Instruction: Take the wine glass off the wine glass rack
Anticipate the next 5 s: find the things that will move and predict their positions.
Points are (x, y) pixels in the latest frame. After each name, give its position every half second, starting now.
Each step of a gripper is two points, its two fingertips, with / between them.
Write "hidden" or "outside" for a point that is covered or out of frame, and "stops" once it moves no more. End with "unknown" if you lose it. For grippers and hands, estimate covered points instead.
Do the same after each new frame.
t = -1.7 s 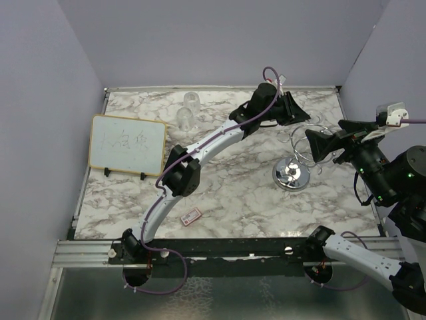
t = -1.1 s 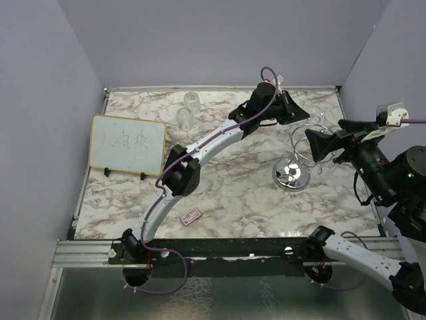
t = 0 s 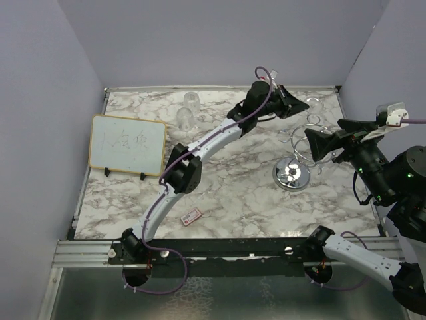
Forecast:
clear wine glass: (305, 118) (268, 100) (250, 96) (234, 124) (230, 130) (229, 124) (237, 128) (235, 142) (235, 148) (230, 149) (224, 154)
robot's left gripper: (305, 105)/(306, 104) (267, 88)/(268, 88) (240, 95)/(241, 95) (226, 128)/(226, 127) (225, 130)/(225, 130) (223, 134)/(224, 134) (211, 121)/(222, 128) (197, 113)/(213, 117) (200, 124)/(213, 130) (204, 137)/(212, 140) (204, 146)/(206, 146)
robot's right gripper: (307, 127)/(338, 118) (290, 124)/(320, 115) (243, 118)/(269, 109) (237, 120)/(250, 114) (232, 134)/(235, 131) (233, 134)/(233, 133) (252, 157)/(252, 156) (253, 172)/(253, 171) (256, 164)/(256, 163) (252, 165)/(252, 165) (248, 169)/(248, 168)

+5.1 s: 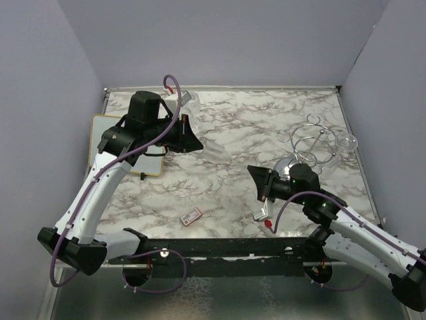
clear wine glass: (222, 155) (210, 153) (186, 150) (184, 143) stops
robot's left gripper: (203, 146)/(203, 147) (192, 143)/(192, 143) (175, 141)/(175, 141) (174, 130)/(174, 130) (169, 128)/(178, 130) (169, 113)/(191, 114) (236, 160)/(253, 169) (277, 182)/(295, 198) (279, 185)/(292, 195) (280, 168)/(291, 174) (284, 164)/(292, 169)
robot's right gripper: (248, 169)/(247, 168) (248, 173)/(238, 163) (234, 149)/(245, 118) (235, 120)/(258, 100) (244, 113)/(271, 95) (262, 114)/(291, 96) (289, 128)/(317, 110) (309, 132)/(337, 115) (318, 134)/(346, 117) stops

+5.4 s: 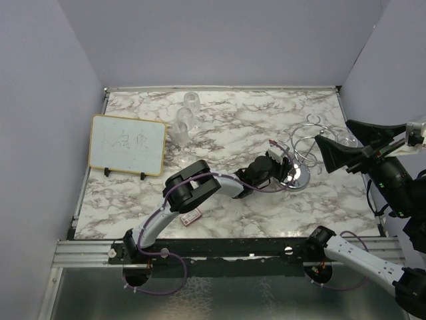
clear wine glass: (336, 153) (335, 152) (327, 150) (320, 148) (318, 148) hidden hidden (317, 148) stops
chrome wine glass rack: (303, 153) (302, 152) (297, 148) (291, 144) stops
robot's left gripper: (285, 160)/(291, 164) (285, 159)/(290, 162) (278, 151)/(282, 154) (267, 147)/(276, 153) (254, 148)/(268, 156) (234, 133)/(251, 142) (227, 130)/(244, 144) (224, 138)/(240, 153) (228, 141)/(243, 158) (237, 152)/(252, 174) (230, 148)/(247, 169)
robot's right gripper: (316, 133)/(346, 119) (314, 133)/(344, 118) (312, 132)/(342, 117) (308, 132)/(338, 117) (303, 133)/(333, 120) (286, 116)/(319, 105) (302, 83)/(338, 81) (344, 93)/(370, 105) (346, 113)/(361, 129) (341, 122)/(354, 137) (335, 129)/(344, 142)

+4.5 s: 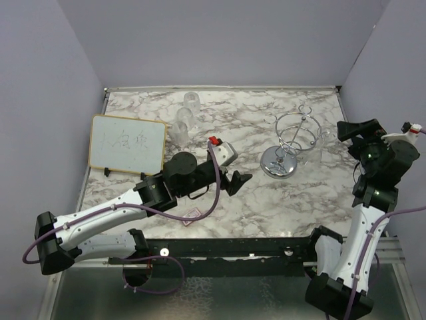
clear wine glass: (317, 148) (317, 148) (317, 148) (317, 148) (326, 146) (330, 143) (332, 147) (344, 130) (336, 94) (286, 66) (245, 89)
robot's left gripper: (237, 152)/(252, 174) (230, 148)/(247, 169) (227, 145)/(245, 165) (227, 145)/(245, 165) (227, 145)/(245, 165) (227, 145)/(245, 165) (227, 145)/(245, 165) (227, 145)/(245, 165) (219, 138)/(238, 154) (213, 118)/(235, 130) (186, 89)/(204, 85)
robot's right gripper: (341, 123)/(354, 137) (335, 129)/(344, 142) (333, 133)/(337, 140) (333, 135)/(336, 139) (336, 135)/(337, 135) (340, 131)/(340, 132) (343, 135)/(343, 136) (355, 121)/(355, 122) (347, 85)/(347, 85) (292, 53)/(293, 53) (252, 87)/(253, 86)

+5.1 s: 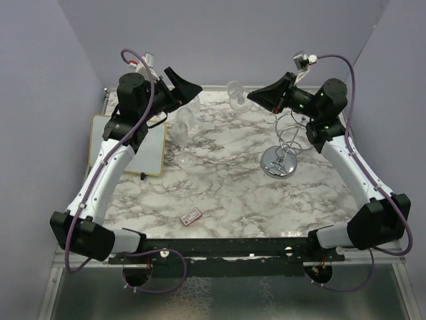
clear wine glass: (237, 96) (227, 115) (224, 119) (225, 121) (225, 120) (222, 117) (217, 124) (223, 144) (224, 147) (224, 146) (224, 153)
robot's left gripper: (188, 96)/(202, 88) (208, 125)/(214, 108) (221, 131)/(227, 112) (222, 126)/(227, 111) (224, 121)/(228, 110) (222, 117)/(226, 107) (217, 118)/(225, 118) (220, 138)/(229, 144) (222, 139)/(231, 145) (222, 138)/(231, 145) (224, 145)/(231, 153)
robot's right gripper: (248, 95)/(249, 94) (234, 124)/(234, 124) (237, 129)/(237, 127) (238, 131)/(238, 130) (239, 133)/(239, 132) (239, 136)/(240, 132) (255, 135)/(265, 123) (281, 143)/(294, 130) (285, 147)/(299, 136) (262, 130)/(274, 122) (230, 125)/(238, 121)

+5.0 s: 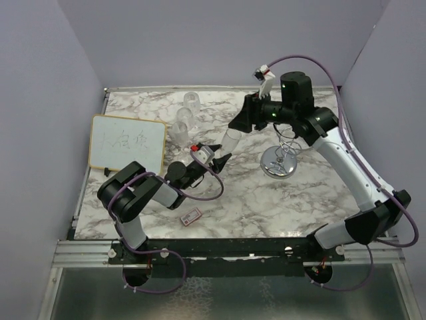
clear wine glass: (224, 153) (221, 157) (215, 157) (209, 151) (217, 151) (218, 136) (207, 131) stops
robot's left gripper: (224, 145)/(231, 153) (223, 145)/(231, 153) (215, 145)/(223, 152) (204, 144)/(213, 150) (204, 137)/(224, 150) (183, 140)/(205, 149) (169, 149)/(193, 154) (169, 151)/(192, 154) (150, 142)/(173, 140) (141, 139)/(164, 138) (146, 155)/(164, 154)
robot's right gripper: (229, 125)/(238, 121) (221, 137)/(227, 135) (218, 136)/(219, 135) (208, 131)/(209, 131) (217, 135)/(218, 135) (216, 124)/(217, 124) (202, 127)/(206, 125) (198, 128)/(213, 117) (241, 128)/(264, 116) (274, 158)/(296, 149) (268, 172)/(288, 168)

